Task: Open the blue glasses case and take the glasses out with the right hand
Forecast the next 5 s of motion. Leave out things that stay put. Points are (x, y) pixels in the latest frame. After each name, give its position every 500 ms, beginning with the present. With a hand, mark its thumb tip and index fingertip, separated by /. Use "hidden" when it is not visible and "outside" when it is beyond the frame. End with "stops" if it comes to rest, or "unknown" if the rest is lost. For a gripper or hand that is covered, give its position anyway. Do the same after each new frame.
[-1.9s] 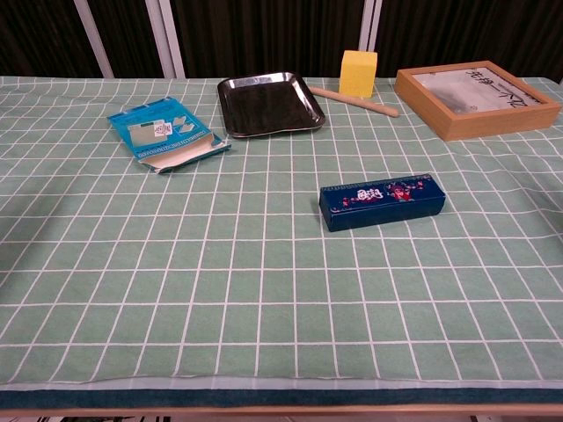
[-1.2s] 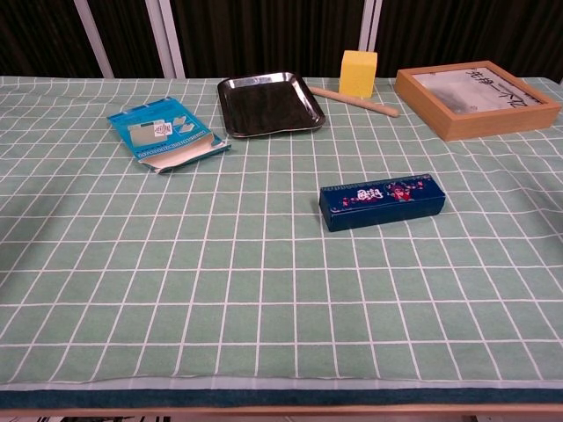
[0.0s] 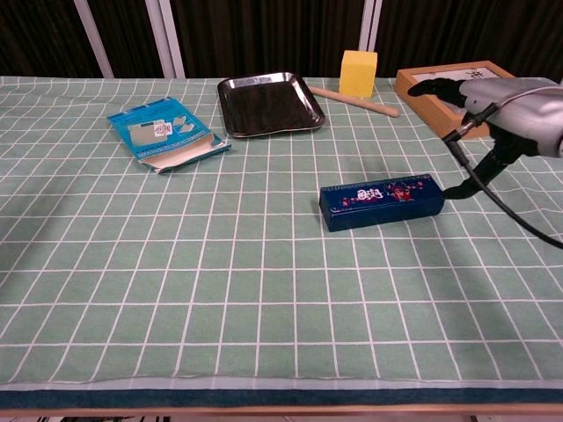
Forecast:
right robot hand: (442, 194)/(409, 92) (404, 215)/(372, 124) (369, 220)/(345, 129) (356, 214)/(335, 125) (348, 210)/(331, 122) (358, 207)/(343, 134) (377, 205)/(360, 154) (385, 203)/(369, 165) (391, 201)/(375, 172) (394, 203)/(378, 175) (394, 198)/(378, 172)

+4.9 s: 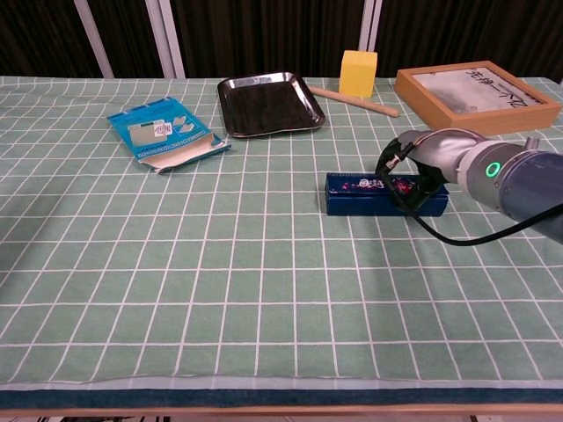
blue glasses case: (386, 194) (385, 189) (384, 186) (384, 189) (384, 191) (384, 191) (371, 200) (379, 240) (435, 258) (470, 258) (476, 256)
wire-rimmed glasses: hidden hidden hidden hidden hidden hidden hidden (409, 241) (457, 237) (466, 229) (465, 227)
right robot hand: (393, 201)/(378, 175) (395, 182)/(377, 160) (393, 162)/(372, 138) (379, 140)/(356, 97) (396, 204)/(369, 167) (379, 224)/(355, 191) (379, 236)/(354, 211) (446, 266)/(417, 253) (515, 253)/(489, 244) (540, 238)/(523, 234) (537, 234)/(520, 230)

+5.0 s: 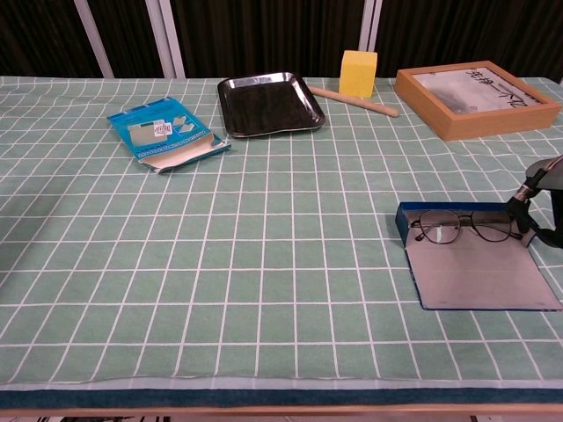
right robot hand: (537, 234)/(520, 230) (526, 220)/(503, 201) (508, 207)/(489, 187) (486, 206)/(470, 187) (471, 210)/(458, 194) (469, 212)/(456, 199) (470, 216)/(459, 202) stops

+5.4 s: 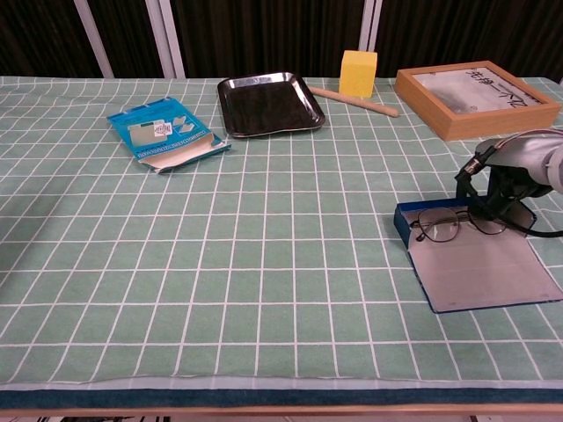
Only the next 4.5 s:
blue glasses case: (478, 254) (453, 232) (437, 214) (430, 202) (426, 195) (423, 187) (409, 172) (399, 164) stops
wire-rimmed glasses: (462, 222) (442, 200) (428, 185) (424, 181) (423, 191) (425, 210) (434, 240) stops
right robot hand: (469, 211)/(460, 201) (449, 188)/(442, 178) (435, 176)/(428, 164) (430, 168)/(425, 153) (429, 162)/(425, 146) (428, 154)/(425, 138) (417, 140)/(413, 122) (406, 138)/(407, 105) (464, 145)/(471, 74) (548, 149)/(556, 40)

